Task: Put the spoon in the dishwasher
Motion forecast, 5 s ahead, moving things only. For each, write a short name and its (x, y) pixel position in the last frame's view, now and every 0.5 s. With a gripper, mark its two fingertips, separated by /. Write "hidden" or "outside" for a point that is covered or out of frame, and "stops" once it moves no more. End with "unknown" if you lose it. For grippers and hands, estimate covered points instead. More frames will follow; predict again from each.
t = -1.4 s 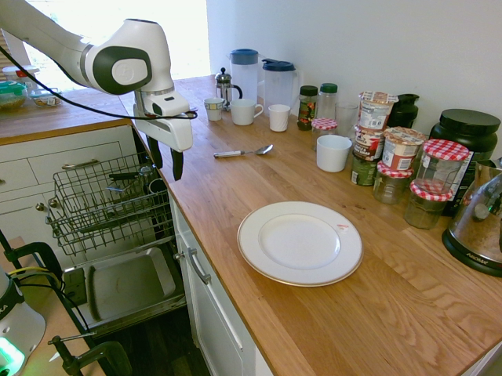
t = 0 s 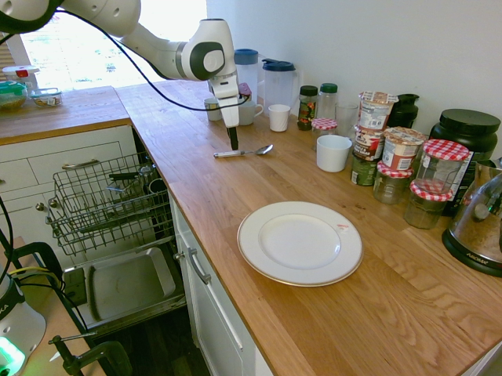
metal spoon: (244, 152) (244, 152) (244, 152) (244, 152) (244, 152) (245, 152) (234, 141) (201, 120) (134, 118) (108, 133) (90, 153)
gripper: (234, 148)/(231, 137) (241, 154)/(241, 143) (242, 159)/(243, 148) (244, 161)/(245, 150) (245, 159)/(245, 151) (246, 156)/(246, 153) (247, 148)/(247, 147) (203, 118)/(203, 117) (134, 120)/(134, 120) (117, 130)/(117, 130) (95, 149)/(95, 149)

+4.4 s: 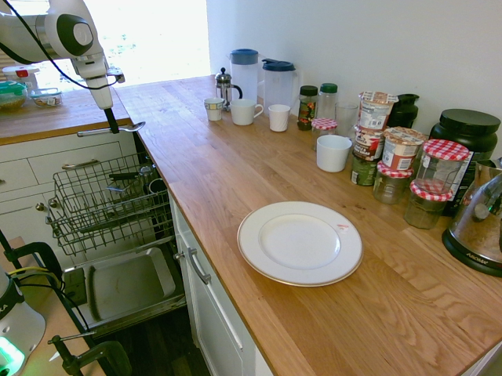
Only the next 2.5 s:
metal spoon: (112, 129) (92, 148) (92, 176) (96, 202) (104, 218) (105, 219)
gripper: (117, 130)/(117, 130) (100, 144)/(100, 143) (94, 175)/(94, 175) (98, 202)/(98, 202) (107, 216)/(107, 216) (107, 216)/(107, 215)

